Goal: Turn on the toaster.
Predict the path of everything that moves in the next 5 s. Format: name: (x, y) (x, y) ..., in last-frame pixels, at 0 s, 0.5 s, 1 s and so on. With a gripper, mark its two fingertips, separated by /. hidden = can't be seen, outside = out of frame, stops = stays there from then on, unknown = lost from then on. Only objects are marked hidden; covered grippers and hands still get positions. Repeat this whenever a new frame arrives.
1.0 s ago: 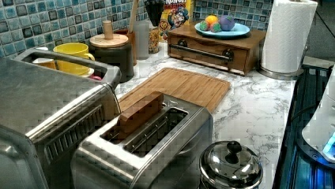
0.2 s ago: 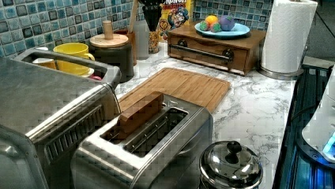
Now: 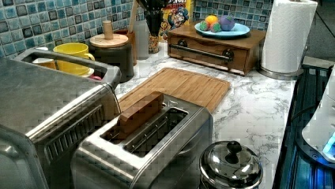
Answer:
brown toy bread slice: (141, 115) (141, 115) (141, 115) (141, 115) (141, 115) (141, 115) (141, 115) (140, 119) (140, 125) (137, 128) (137, 128)
black robot gripper: (153, 36)/(156, 35) (159, 54)/(161, 53) (175, 69)/(176, 67) (191, 80)/(191, 78) (193, 89)/(193, 86) (197, 94)/(197, 91) (193, 101)/(194, 98) (188, 112)/(189, 109) (187, 123)/(188, 120) (185, 126)/(186, 124) (184, 127)/(185, 124)

